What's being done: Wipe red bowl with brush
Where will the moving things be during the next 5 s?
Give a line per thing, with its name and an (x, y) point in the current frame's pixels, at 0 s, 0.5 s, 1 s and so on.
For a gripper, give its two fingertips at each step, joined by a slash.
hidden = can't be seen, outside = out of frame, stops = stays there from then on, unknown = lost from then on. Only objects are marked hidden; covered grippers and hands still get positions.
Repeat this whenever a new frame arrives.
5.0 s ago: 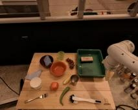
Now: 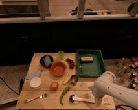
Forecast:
white dish brush with black bristles: (85, 100) (85, 100) (85, 100) (85, 100) (85, 100) (85, 100) (85, 100) (85, 101) (85, 101) (87, 99) (89, 97)
robot's right gripper: (97, 106)/(89, 89) (96, 107)/(89, 90) (96, 106)/(89, 89) (96, 106)/(90, 90) (95, 109)/(88, 91) (92, 109)/(84, 92) (87, 106)/(84, 98) (85, 103)/(84, 102) (85, 103)/(85, 102) (87, 101)/(86, 100) (89, 98)/(89, 97)

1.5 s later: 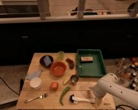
white dish brush with black bristles: (85, 100) (85, 100) (85, 100) (85, 100) (85, 101) (85, 101) (87, 99) (89, 97) (87, 94) (85, 91) (83, 88)
robot's right gripper: (96, 106)/(90, 90) (95, 109)/(88, 91) (92, 109)/(84, 92) (87, 106)/(84, 98) (85, 103)/(84, 102) (85, 103)/(85, 102) (87, 101)/(86, 100) (89, 98)/(89, 97) (88, 97)/(87, 94) (88, 95)/(86, 93) (87, 93)/(86, 91)

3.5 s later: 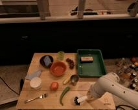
white dish brush with black bristles: (89, 97) (87, 94) (85, 91) (83, 88) (81, 85) (79, 82) (77, 79) (75, 77) (73, 74) (72, 71) (70, 68)
robot's right gripper: (89, 98)/(89, 97) (88, 97)/(87, 94) (88, 95)/(86, 93) (87, 93)/(86, 91) (85, 90)/(85, 88) (81, 85)/(81, 84) (79, 81)/(78, 80) (76, 78)/(76, 77) (75, 75)/(75, 74) (74, 72)/(73, 71) (71, 69)/(71, 68)

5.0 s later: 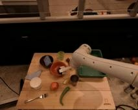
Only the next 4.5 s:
white dish brush with black bristles: (70, 68) (69, 67) (69, 66) (68, 66) (68, 65) (68, 64) (67, 64) (67, 63) (66, 62) (66, 62)
robot's right gripper: (71, 69)/(71, 68) (71, 66)/(70, 65) (70, 65)/(70, 64) (69, 65)/(69, 64) (69, 65)/(68, 65) (68, 66)/(68, 65) (69, 65)/(68, 64) (69, 65)/(68, 64) (68, 65)/(68, 64) (66, 63)/(66, 62)

